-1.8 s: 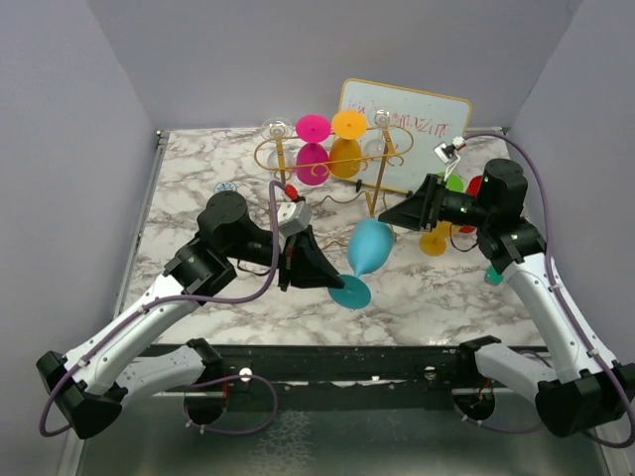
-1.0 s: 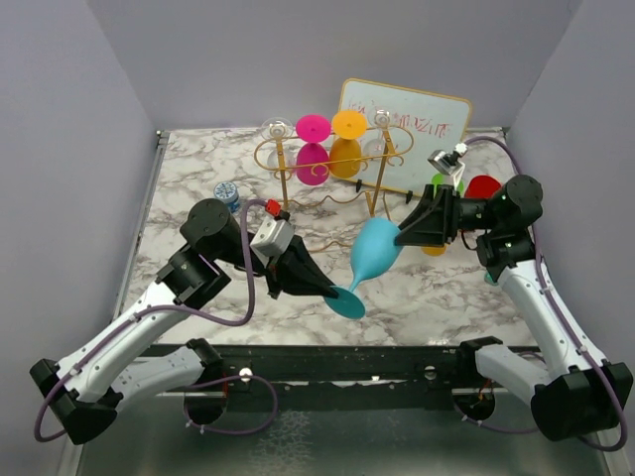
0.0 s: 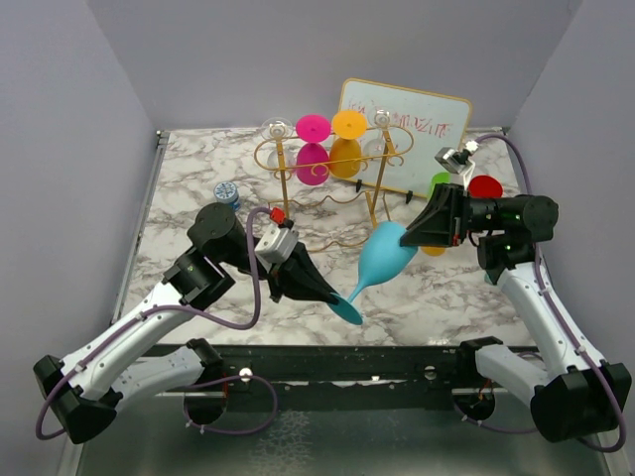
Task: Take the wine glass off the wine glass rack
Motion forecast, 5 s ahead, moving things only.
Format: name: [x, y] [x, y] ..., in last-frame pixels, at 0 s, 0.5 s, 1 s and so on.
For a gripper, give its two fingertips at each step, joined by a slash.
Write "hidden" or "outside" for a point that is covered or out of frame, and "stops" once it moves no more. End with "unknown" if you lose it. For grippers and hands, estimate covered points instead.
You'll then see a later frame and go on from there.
blue plastic wine glass: [378, 265] [378, 253] [377, 255] [379, 255] [398, 251] [437, 247] [475, 243] [485, 233] [486, 223] [482, 224] [480, 226]
robot's left gripper: [341, 300]/[341, 300] [346, 285]/[341, 301] [347, 259]/[344, 294] [344, 243]/[348, 282] [340, 224]/[354, 261] [344, 225]/[359, 258] [335, 228]/[350, 263] [332, 229]/[347, 264] [328, 229]/[344, 264] stops
robot's right gripper: [399, 239]/[398, 238] [399, 240]/[398, 239] [394, 238]/[394, 238] [391, 237]/[391, 237] [393, 236]/[393, 236] [425, 253]/[426, 253] [471, 235]/[471, 235] [486, 213]/[486, 213] [481, 207]/[482, 207] stops

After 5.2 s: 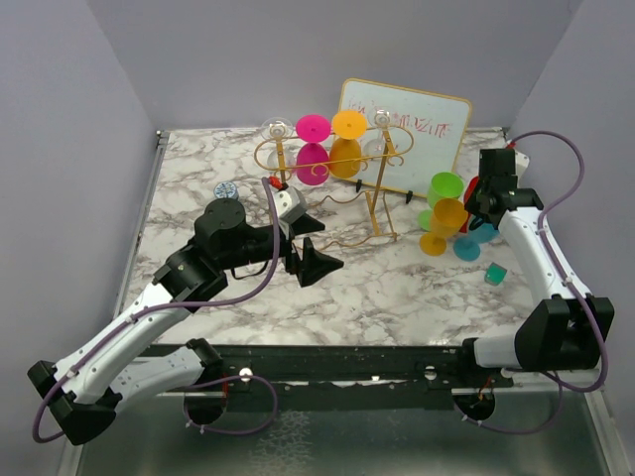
robot's left gripper: [328, 229]/[344, 263] [327, 229]/[344, 264] [312, 198]/[338, 230] [263, 138]/[300, 152] [245, 158]/[279, 164] [252, 164]/[281, 168] [238, 119]/[267, 123] [247, 120]/[265, 120] [254, 137]/[271, 137] [254, 138]/[272, 139] [262, 119]/[275, 119]
robot's right gripper: [477, 207]/[482, 210] [477, 201]/[487, 206] [465, 171]/[485, 180] [410, 171]/[425, 179] [394, 159]/[409, 169] [392, 145]/[408, 154] [401, 142]/[421, 149] [410, 152]/[430, 157] [401, 159]/[421, 167] [393, 151]/[410, 160] [391, 153]/[407, 163]

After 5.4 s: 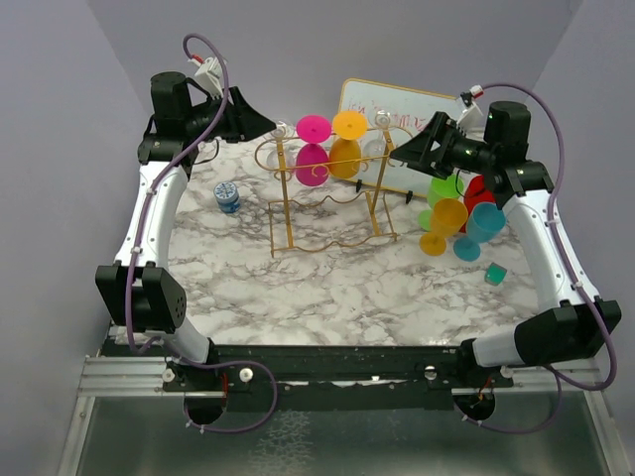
clear wine glass: [280, 151] [282, 150] [280, 146] [274, 139] [268, 131] [268, 128] [268, 124] [264, 113] [253, 98] [262, 100] [314, 138]
robot's left gripper: [266, 124]/[274, 123] [268, 127]/[272, 127] [270, 125]/[271, 125] [271, 119]/[271, 119] [263, 112]/[263, 112] [261, 109]/[261, 109] [261, 106]/[261, 106] [258, 97]/[258, 97] [240, 80]/[240, 80] [237, 84]/[237, 84] [309, 135]/[309, 135]
robot's right gripper: [392, 154]/[407, 163] [392, 153]/[407, 163] [392, 154]/[407, 164] [392, 157]/[407, 167] [392, 159]/[406, 169] [392, 159]/[406, 169] [391, 160]/[406, 171] [392, 160]/[406, 171] [394, 160]/[408, 169] [397, 159]/[408, 162] [407, 161]/[410, 152]

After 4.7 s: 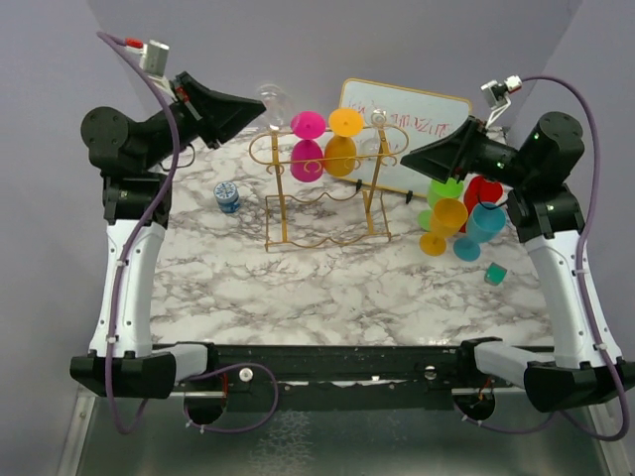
clear wine glass: [272, 107] [342, 159] [378, 185] [378, 190] [378, 199] [377, 198] [376, 210] [386, 237] [387, 247] [385, 252] [385, 255]
robot's left gripper: [263, 102]/[263, 102] [333, 150]/[333, 150] [375, 174]/[375, 174] [375, 176]/[375, 176] [373, 187]/[377, 193] [374, 197]/[374, 197] [367, 219]/[367, 219] [377, 258]/[377, 258] [362, 286]/[362, 286] [358, 291]/[358, 291] [354, 296]/[354, 296]
robot's right gripper: [403, 158]/[410, 153] [408, 165]/[408, 153] [386, 183]/[385, 176] [382, 182]/[382, 181] [381, 187]/[381, 187] [381, 188]/[381, 187] [383, 198]/[386, 189] [411, 168]/[419, 167] [414, 188]/[415, 188] [403, 220]/[397, 216] [401, 228]/[395, 224]

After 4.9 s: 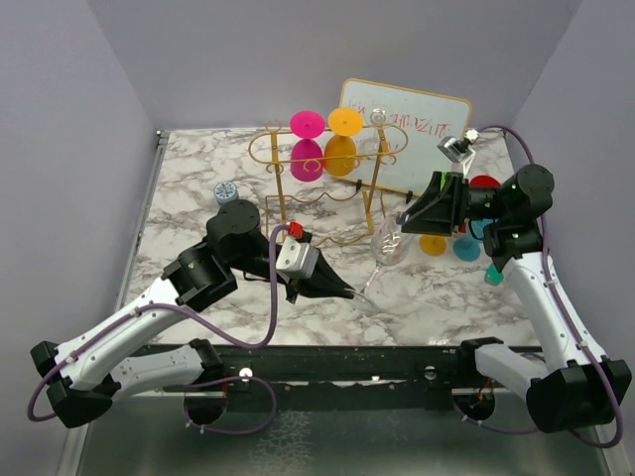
clear wine glass: [385, 255] [384, 257] [381, 253] [377, 249] [379, 247] [373, 244] [379, 246] [402, 246] [413, 250] [397, 260] [362, 265]
robot's left gripper: [356, 294]/[356, 294] [347, 298]/[347, 298] [337, 282]/[337, 282] [335, 278]/[335, 278] [330, 274]/[330, 274] [334, 249]/[329, 271] [324, 233]/[325, 275] [312, 201]/[328, 239] [289, 172]/[318, 202] [276, 168]/[310, 190] [221, 163]/[265, 167]
robot's right gripper: [402, 227]/[395, 222] [398, 234]/[394, 230] [395, 227]/[392, 225] [396, 229]/[389, 226] [394, 229]/[393, 229] [389, 225]/[388, 225] [386, 228]/[386, 227] [404, 233]/[407, 233] [418, 229]/[421, 229] [391, 253]/[394, 252] [350, 264]/[353, 262]

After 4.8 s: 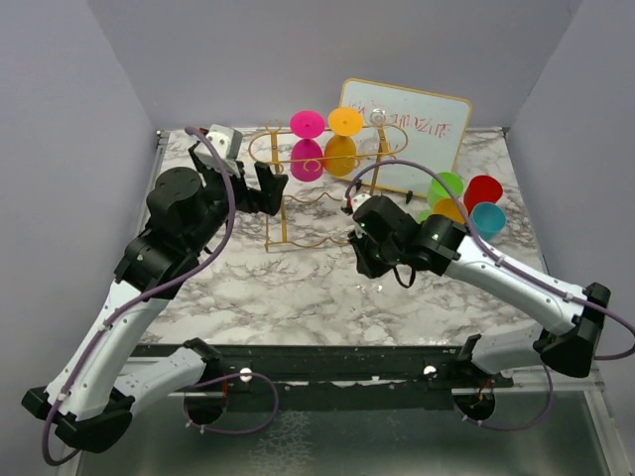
clear wine glass: [373, 266] [345, 264] [337, 268] [332, 270] stops
robot's left gripper: [245, 163]/[285, 175] [201, 158]/[247, 159] [184, 166]/[230, 163] [183, 169]/[228, 165] [208, 166]/[251, 168] [248, 140]/[287, 151] [282, 119]/[315, 128] [274, 117]/[302, 118] [285, 117]/[310, 118] [248, 103]/[283, 110] [244, 138]/[274, 142]
robot's right gripper: [362, 266]/[364, 264] [337, 263]/[340, 261] [327, 269]/[330, 266] [317, 269]/[327, 259] [324, 244]/[343, 230] [385, 197]/[418, 194] [386, 214]/[414, 217] [380, 232]/[406, 236] [375, 233]/[400, 236] [379, 179]/[409, 188] [378, 149]/[404, 163]

